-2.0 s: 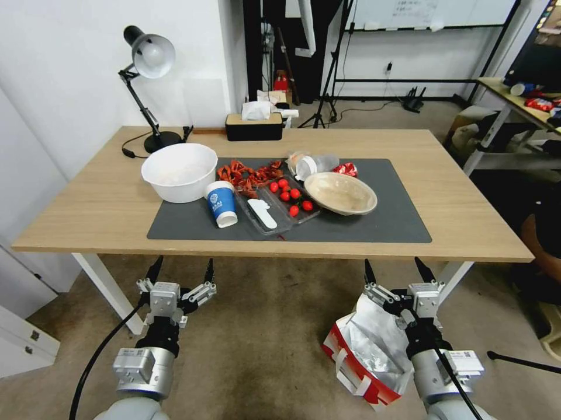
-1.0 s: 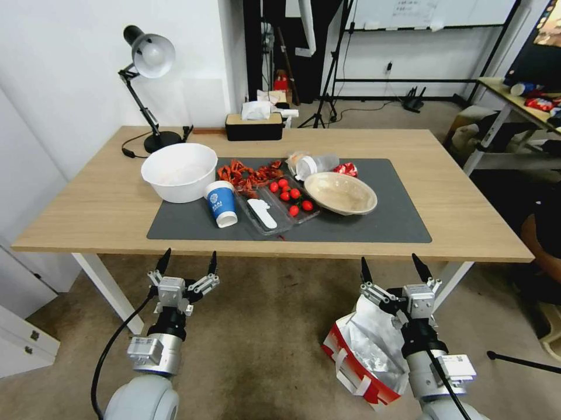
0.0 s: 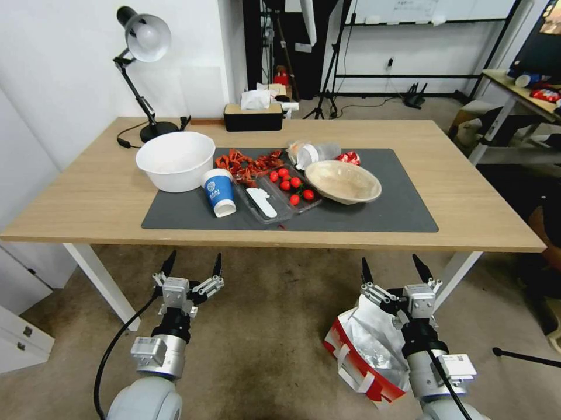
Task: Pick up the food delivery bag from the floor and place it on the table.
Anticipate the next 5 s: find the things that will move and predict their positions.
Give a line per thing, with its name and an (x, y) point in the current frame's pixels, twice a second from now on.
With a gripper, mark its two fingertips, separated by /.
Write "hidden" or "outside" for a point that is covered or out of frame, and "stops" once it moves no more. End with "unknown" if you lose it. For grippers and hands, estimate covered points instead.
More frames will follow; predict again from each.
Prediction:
red and white delivery bag: (375, 349) (377, 348) (379, 346) (380, 345) (382, 342) (385, 340) (387, 337) (390, 334) (393, 331) (395, 328) (398, 325)

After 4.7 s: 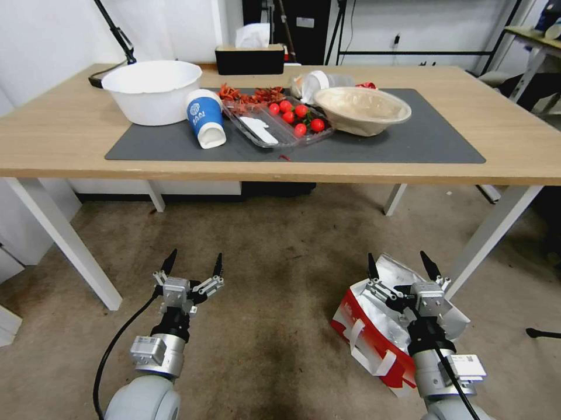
red and white delivery bag: (396, 326) (399, 324) (402, 322) (404, 319) (407, 316) (409, 314) stops
robot's left gripper: (178, 250)/(221, 254) (179, 250)/(222, 254) (179, 251)/(222, 255) (180, 250)/(223, 254) (179, 250)/(222, 254) (179, 251)/(222, 255) (180, 250)/(222, 254) (184, 247)/(227, 252) stops
robot's right gripper: (421, 253)/(371, 255) (422, 253)/(371, 255) (421, 254)/(371, 256) (421, 253)/(371, 255) (423, 250)/(372, 253) (422, 251)/(372, 253) (422, 252)/(373, 255) (458, 236)/(418, 250) (477, 252)/(442, 269) (459, 269)/(439, 278) (450, 276)/(447, 277)

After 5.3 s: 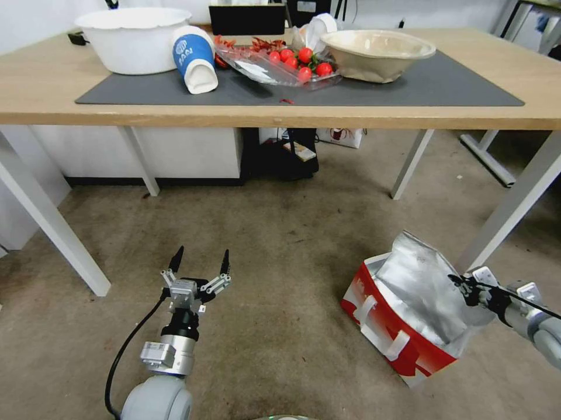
red and white delivery bag: (414, 311) (362, 320) (318, 337) (304, 338) (314, 337) (312, 341) (312, 342) (311, 343) (310, 343) (310, 345) (309, 348)
robot's left gripper: (185, 246)/(228, 250) (177, 245)/(221, 248) (172, 240)/(216, 244) (169, 243)/(214, 247) stops
robot's right gripper: (449, 276)/(449, 276) (385, 259)/(385, 259) (344, 256)/(344, 256) (335, 260)/(335, 260) (335, 262)/(335, 262) (335, 265)/(334, 266) (335, 268)/(335, 268) (334, 268)/(334, 268) (333, 269)/(333, 269) (333, 271)/(333, 271) (334, 276)/(334, 276)

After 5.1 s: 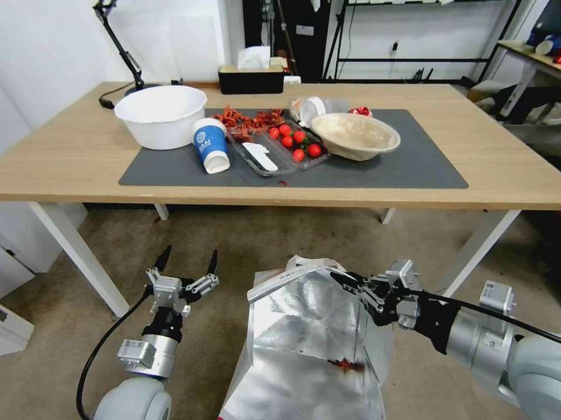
red and white delivery bag: (309, 349) (307, 347) (307, 349) (306, 351) (306, 352) (305, 351) (304, 351) (302, 350) (303, 349) (311, 330) (351, 245)
robot's right gripper: (334, 275)/(334, 275) (333, 274)/(333, 275) (331, 275)/(331, 275) (330, 276)/(330, 276) (328, 279)/(328, 279) (327, 279)/(327, 279) (326, 280)/(326, 280) (324, 278)/(324, 279) (325, 277)/(325, 277) (325, 275)/(325, 276) (327, 266)/(326, 266)

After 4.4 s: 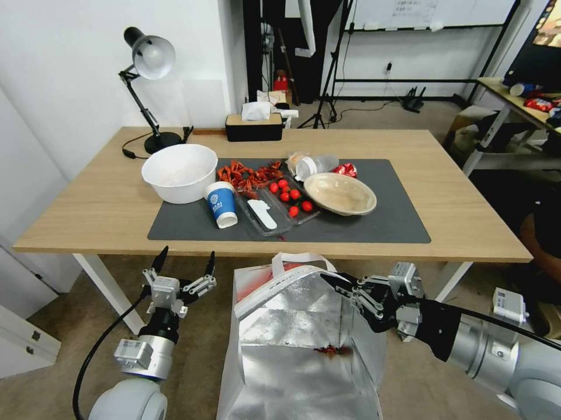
red and white delivery bag: (303, 347) (343, 262) (383, 177) (429, 116) (478, 139) (474, 140) (462, 134) (472, 137) (472, 135) (467, 139) (463, 144)
robot's left gripper: (170, 247)/(214, 252) (170, 244)/(214, 248) (177, 244)/(221, 249) (182, 246)/(226, 251) (185, 249)/(228, 254) (188, 250)/(230, 256) (187, 251)/(229, 257) (190, 251)/(232, 257) (194, 250)/(235, 257) (193, 247)/(235, 253) (185, 246)/(228, 250)
robot's right gripper: (325, 275)/(325, 276) (326, 274)/(326, 274) (395, 158)/(395, 158) outside outside outside (553, 119)/(553, 119) (548, 156)/(548, 156) (537, 153)/(537, 153) outside/(560, 103) (525, 137)/(472, 140)

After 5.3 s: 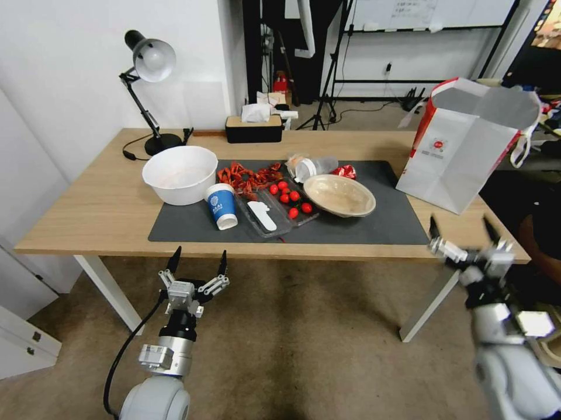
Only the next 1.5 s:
robot's right gripper: (485, 215)/(434, 215) (466, 240)/(420, 239) stops

